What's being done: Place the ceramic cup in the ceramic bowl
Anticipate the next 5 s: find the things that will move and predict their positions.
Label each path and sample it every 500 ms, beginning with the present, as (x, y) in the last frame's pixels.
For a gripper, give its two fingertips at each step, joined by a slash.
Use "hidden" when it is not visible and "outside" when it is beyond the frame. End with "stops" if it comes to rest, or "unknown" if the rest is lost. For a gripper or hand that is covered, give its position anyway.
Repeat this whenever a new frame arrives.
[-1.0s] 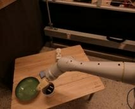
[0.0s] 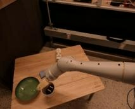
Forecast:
robot's right gripper: (37, 88)/(43, 73) (37, 88)/(43, 73) (37, 88)/(43, 73) (36, 81)/(44, 67) (37, 71)/(46, 57) (42, 70)/(52, 59) (45, 78)/(54, 67) (46, 83)/(53, 72) (45, 86)/(52, 74) (44, 87)/(51, 75) (44, 88)/(51, 76)

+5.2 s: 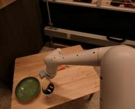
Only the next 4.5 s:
white ceramic cup: (48, 90) (47, 89) (45, 87) (41, 80) (29, 71) (24, 71) (24, 75) (25, 79) (26, 83) (27, 86)
robot's right gripper: (44, 88)/(51, 76) (46, 87)/(50, 79) (46, 83)/(47, 82) (45, 76)/(45, 75) (33, 66)/(34, 66) (27, 66)/(27, 65) (27, 73)/(27, 73) (25, 77)/(27, 74) (24, 82)/(29, 74) (24, 84)/(29, 74)

